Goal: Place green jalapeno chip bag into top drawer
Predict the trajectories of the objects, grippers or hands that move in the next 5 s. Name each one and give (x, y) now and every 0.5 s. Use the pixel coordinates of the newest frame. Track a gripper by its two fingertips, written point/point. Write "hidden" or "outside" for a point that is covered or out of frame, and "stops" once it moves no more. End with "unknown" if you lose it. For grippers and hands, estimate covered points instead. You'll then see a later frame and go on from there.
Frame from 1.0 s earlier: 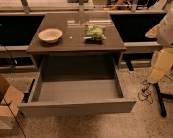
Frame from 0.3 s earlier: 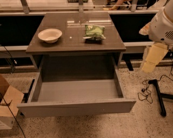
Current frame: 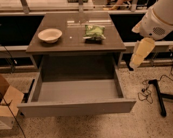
green jalapeno chip bag: (95, 33) (95, 33) (95, 33) (95, 33) (95, 33) (95, 33) (95, 33) (94, 33) (93, 33) (94, 32) (100, 28)
robot gripper with yellow fingers: (132, 66)/(133, 30) (129, 63)/(132, 29) (118, 54)/(130, 26) (111, 44)/(124, 22) (104, 38)/(116, 20) (97, 39)/(110, 22) (93, 40)/(106, 23) (92, 40)/(102, 26) (94, 40)/(100, 28) (98, 36)/(99, 31) (105, 31)/(106, 26)

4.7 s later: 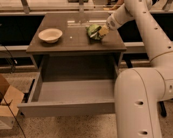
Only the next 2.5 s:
green jalapeno chip bag: (95, 32) (103, 26) (104, 36) (98, 60) (92, 77) (89, 82)
robot gripper with yellow fingers: (99, 35)/(100, 31) (108, 28)/(108, 24) (109, 38)/(110, 33) (104, 61)/(104, 56) (97, 77)/(97, 73) (93, 83)/(94, 78)

